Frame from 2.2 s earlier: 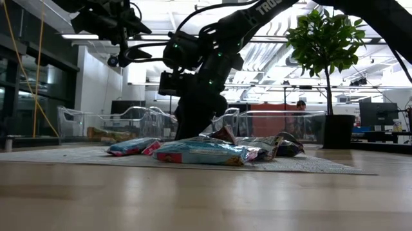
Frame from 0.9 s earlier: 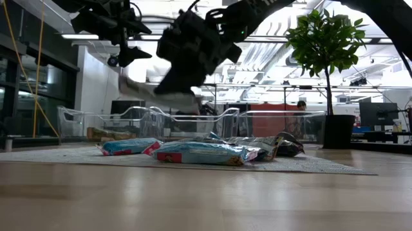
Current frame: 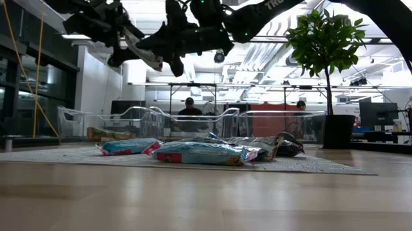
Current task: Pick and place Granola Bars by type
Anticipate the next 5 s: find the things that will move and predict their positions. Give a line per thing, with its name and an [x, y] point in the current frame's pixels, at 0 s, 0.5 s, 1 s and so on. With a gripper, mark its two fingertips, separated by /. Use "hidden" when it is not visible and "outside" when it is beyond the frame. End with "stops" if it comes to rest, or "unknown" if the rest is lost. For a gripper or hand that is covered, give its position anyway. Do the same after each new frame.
silver-white granola bar: [143, 52] [153, 45] [155, 39] [153, 41] [152, 42] [151, 42] [151, 42] [151, 47] [133, 72] [127, 105] [129, 122]
robot's left gripper: [145, 57]/[145, 36] [140, 48]/[137, 25] [153, 37]/[150, 16] [163, 44]/[163, 24] [164, 38]/[162, 24] [163, 34]/[163, 28] [163, 35]/[163, 29] [163, 35]/[163, 29] [146, 71]/[149, 68] [126, 93]/[131, 93] [122, 95]/[137, 93]
robot's right gripper: [137, 44]/[138, 49] [149, 39]/[151, 43] [152, 34]/[154, 38] [150, 32]/[152, 36] [149, 34]/[151, 38] [149, 34]/[151, 38] [149, 33]/[151, 38] [147, 31]/[151, 40] [158, 69]/[163, 77] [157, 70]/[162, 77] [164, 67]/[165, 79]

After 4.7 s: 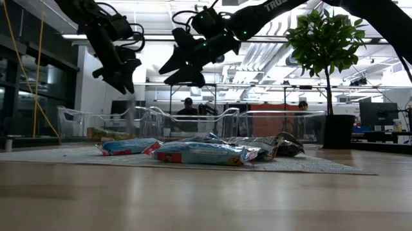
silver-white granola bar: [131, 117] [127, 126] [124, 135] stops
dark-wrapped granola bar: [201, 145] [201, 145] [201, 145] [201, 145] [201, 145] [200, 146] [184, 98] hidden hidden [187, 59] [205, 92]
light blue and red snack bar: [200, 153] [200, 153] [200, 153] [200, 153] [199, 153] [196, 154] [193, 154] stops
robot's left gripper: [126, 94]/[134, 93] [129, 91]/[142, 85] [147, 61]/[146, 40] [148, 59]/[146, 36] [147, 61]/[146, 39] [147, 62]/[147, 41] [147, 63]/[147, 41] [147, 62]/[147, 40] [147, 62]/[147, 40] [148, 58]/[146, 34] [150, 57]/[149, 33]
robot's right gripper: [159, 72]/[164, 80] [179, 58]/[178, 73] [199, 102]/[205, 112] [188, 130]/[195, 138] [188, 143]/[196, 150] [185, 159]/[192, 161] [178, 123]/[179, 125] outside outside [180, 58]/[180, 59] [200, 91]/[201, 93]

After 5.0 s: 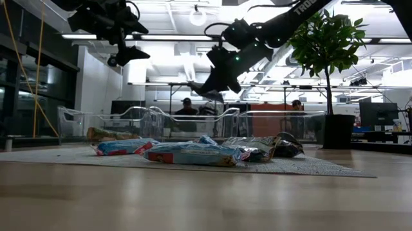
dark-wrapped granola bar: [205, 92] [206, 136] stops
blue and silver granola bar: [230, 149] [230, 149] [230, 149] [230, 149] [230, 149] [230, 149] [232, 148] [230, 146] [218, 129] [214, 100] [206, 111]
light blue and red snack bar: [191, 155] [191, 155] [191, 155] [191, 155] [191, 155] [191, 155] [191, 155] [187, 155] [183, 155] stops
robot's left gripper: [150, 57]/[149, 33] [150, 57]/[149, 33] [149, 60]/[150, 37] [147, 65]/[151, 45] stops
robot's right gripper: [200, 91]/[201, 93] [198, 85]/[201, 89] [232, 76]/[230, 92] [215, 102]/[224, 111] [212, 130]/[226, 136] [216, 136]/[229, 140] [221, 147]/[233, 151] [223, 155]/[235, 159] [203, 130]/[204, 130] [196, 79]/[196, 79] [211, 103]/[214, 105]

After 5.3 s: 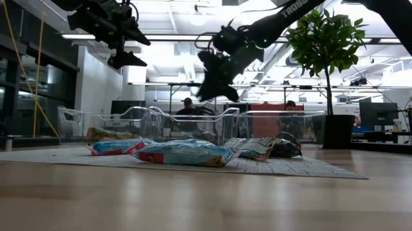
black foil granola bar: [281, 148] [281, 148] [281, 148] [281, 148] [281, 148] [280, 148] [271, 148] [263, 148] [263, 148] [265, 148] [269, 149]
silver and orange granola bar: [250, 148] [250, 148] [250, 148] [249, 148] [250, 148] [252, 149] [244, 147] [236, 146] stops
robot's right gripper: [196, 98]/[199, 100] [199, 76]/[200, 82] [256, 114]/[259, 118] [242, 118]/[252, 122] [251, 148]/[264, 150] [260, 151]/[271, 151] [241, 143]/[253, 146] [234, 140]/[245, 145] [242, 143]/[254, 146] [250, 147]/[262, 148] [254, 152]/[267, 154]

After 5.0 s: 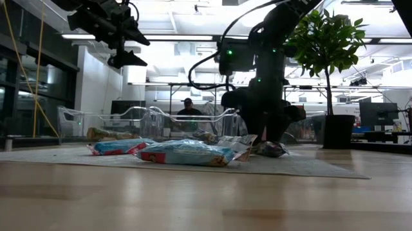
black foil granola bar: [269, 149] [262, 134] [225, 61] [207, 44] [205, 83] [194, 115] [190, 135] [190, 139] stops
light blue and red snack bar: [185, 155] [175, 155] stops
robot's right gripper: [254, 152]/[267, 154] [252, 145]/[260, 147] [212, 68]/[215, 75] [194, 24]/[195, 30] [207, 86]/[211, 89] [194, 92]/[199, 97] [190, 68]/[193, 77] [190, 52]/[191, 63] [190, 42]/[192, 56] [208, 88]/[220, 96] [225, 118]/[240, 127]

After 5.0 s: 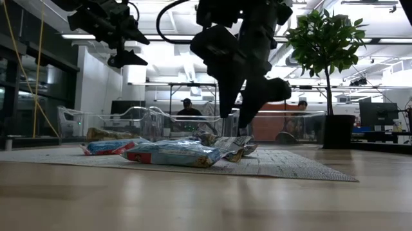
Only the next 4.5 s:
silver and orange granola bar: [230, 148] [230, 148] [230, 148] [228, 148] [226, 148] [221, 141] [191, 86] [161, 19] hidden hidden
robot's left gripper: [148, 64]/[150, 44] [148, 64]/[150, 44] [148, 64]/[150, 44] [148, 64]/[150, 44] [148, 64]/[150, 44] [148, 64]/[150, 44] [148, 64]/[150, 44] [149, 62]/[149, 41] [154, 40]/[147, 13] outside
robot's right gripper: [225, 118]/[240, 127] [222, 131]/[239, 140] [226, 134]/[243, 141] [224, 144]/[241, 151] [215, 145]/[232, 152] [220, 146]/[227, 150] [185, 90]/[190, 95] outside outside outside

